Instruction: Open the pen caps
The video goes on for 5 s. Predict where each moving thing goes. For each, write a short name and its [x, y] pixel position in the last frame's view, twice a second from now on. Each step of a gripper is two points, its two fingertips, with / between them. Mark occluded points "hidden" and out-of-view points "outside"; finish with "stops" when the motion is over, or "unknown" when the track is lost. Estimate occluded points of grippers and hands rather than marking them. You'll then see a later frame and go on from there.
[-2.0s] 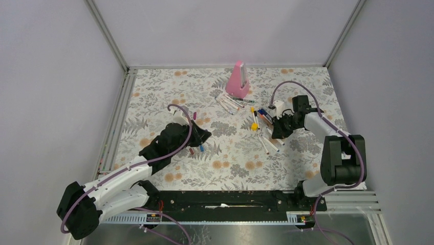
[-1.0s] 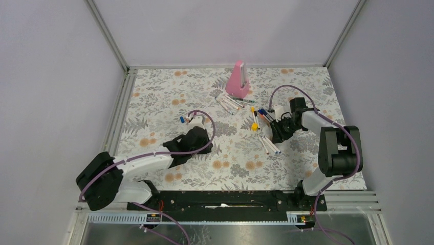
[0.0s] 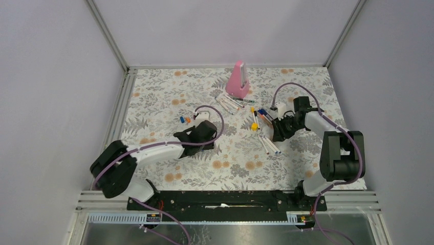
robot's left gripper: [206, 142]/[212, 142] [186, 134]/[204, 134] [183, 141]/[200, 141] stops
robot's right gripper: [273, 140]/[277, 137] [274, 131]/[283, 123] [271, 119]/[279, 111] [269, 119]/[274, 115] [272, 118]/[275, 116] [272, 118]/[276, 115] [274, 119]/[280, 115] [276, 115]/[282, 113] [276, 114]/[281, 112] [280, 114]/[283, 111] [280, 113]/[282, 111]

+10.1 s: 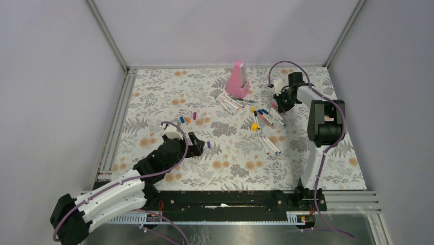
pink pen: [279, 112] [281, 111] [275, 115] [264, 133] [258, 142] [258, 142] [258, 142] [258, 143] [258, 142] stops
pink pen cap: [273, 105] [277, 104] [270, 107] [258, 126] [250, 135] [251, 136] [251, 137] [251, 137] [251, 135] stops
robot's left gripper: [186, 142]/[203, 142] [188, 143]/[205, 142] [201, 137]/[215, 138] [216, 140]/[227, 141] [213, 138]/[225, 140] [219, 138]/[231, 144] [226, 134]/[238, 141] [226, 134]/[237, 139] [231, 125]/[239, 128] [238, 124]/[248, 123] [246, 123]/[251, 122]
robot's right gripper: [280, 111]/[280, 111] [283, 112]/[283, 112] [274, 114]/[274, 114] [261, 138]/[261, 138] [258, 143]/[258, 143] [260, 144]/[260, 144] [261, 145]/[261, 145] [261, 145]/[261, 145] [258, 141]/[258, 141] [255, 139]/[255, 139] [254, 139]/[254, 139]

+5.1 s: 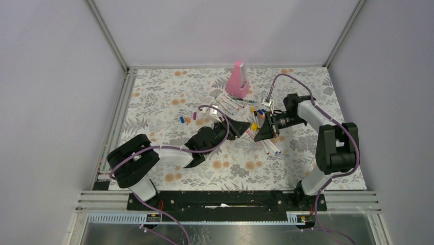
pink pen: [256, 139] [257, 139] [257, 139] [257, 139] [257, 143] [257, 146] [275, 136] [279, 133] [279, 133] [279, 139] [278, 143]
pink pen cap: [249, 132] [250, 132] [250, 132] hidden hidden hidden hidden hidden hidden [218, 146] [218, 146]
robot's left gripper: [246, 124]/[250, 123] [249, 126]/[250, 126] [254, 128]/[255, 128] [247, 120]/[248, 120] [243, 119]/[244, 118] [195, 73]/[196, 72] [216, 112]/[217, 112] [220, 141]/[222, 141] [217, 144]/[219, 143] [215, 140]/[221, 139] [200, 136]/[219, 135]
robot's right gripper: [254, 139]/[254, 139] [254, 139]/[254, 139] [253, 140]/[253, 138] [247, 134]/[247, 134] [245, 133]/[245, 133] [250, 146]/[250, 146] [269, 133]/[269, 133] [274, 130]/[274, 130] [276, 131]/[276, 131] [277, 137]/[278, 137] [276, 142]/[279, 141]

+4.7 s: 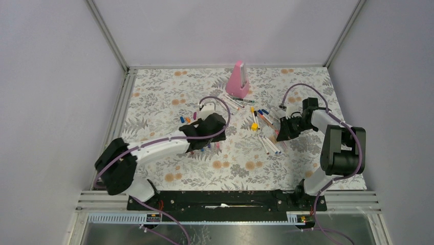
white pen: [276, 115] [276, 115] [276, 115] [276, 115] [276, 115] [276, 115] [276, 115] [276, 115] [275, 117] [267, 129] [264, 132]
robot's left gripper: [213, 134]/[223, 133] [198, 139]/[216, 138] [196, 137]/[213, 138] [195, 136]/[212, 137] [196, 135]/[213, 136] [196, 136]/[213, 136] [197, 136]/[213, 137] [200, 136]/[215, 137] [210, 136]/[223, 137] [225, 128]/[237, 130] [242, 119]/[253, 117]
robot's right gripper: [277, 140]/[278, 139] [276, 142]/[279, 141] [277, 128]/[282, 122] [278, 117]/[283, 114] [278, 116]/[283, 113] [280, 114]/[284, 111] [277, 112]/[280, 109] [278, 111]/[279, 110] [284, 111]/[284, 111] [266, 124]/[266, 124] [263, 129]/[263, 129]

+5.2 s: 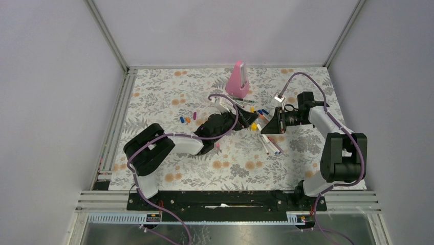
white pen: [262, 133] [262, 134] [261, 134] [260, 132] [260, 132] [266, 136] [278, 132] [280, 140] stops
robot's left gripper: [249, 117]/[258, 114] [254, 119]/[259, 117] [257, 119]/[258, 119] [260, 120]/[261, 120] [230, 81]/[231, 81] [209, 86]/[210, 86] [208, 131]/[209, 131] [210, 138]/[211, 138] [214, 143]/[215, 143] [227, 144]/[228, 144] [227, 146]/[229, 146]
robot's right gripper: [261, 132]/[261, 131] [259, 133]/[259, 132] [259, 132]/[259, 132] [256, 137]/[257, 136] [254, 136]/[254, 136] [263, 138]/[264, 137] [279, 137]/[280, 136] [281, 141]/[284, 140] [281, 142]/[285, 141] [283, 136]/[288, 134] [283, 136]/[287, 134]

